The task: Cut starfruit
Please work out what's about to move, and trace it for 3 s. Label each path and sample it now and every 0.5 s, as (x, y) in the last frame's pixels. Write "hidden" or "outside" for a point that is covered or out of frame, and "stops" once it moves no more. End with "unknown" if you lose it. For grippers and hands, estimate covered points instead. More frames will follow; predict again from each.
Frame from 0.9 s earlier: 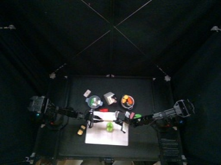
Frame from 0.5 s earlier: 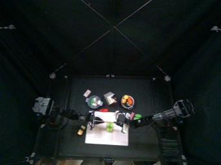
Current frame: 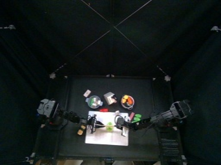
green toy starfruit half: (109, 129) (109, 129) (109, 129) (109, 129) (109, 133) (109, 137) (109, 137)

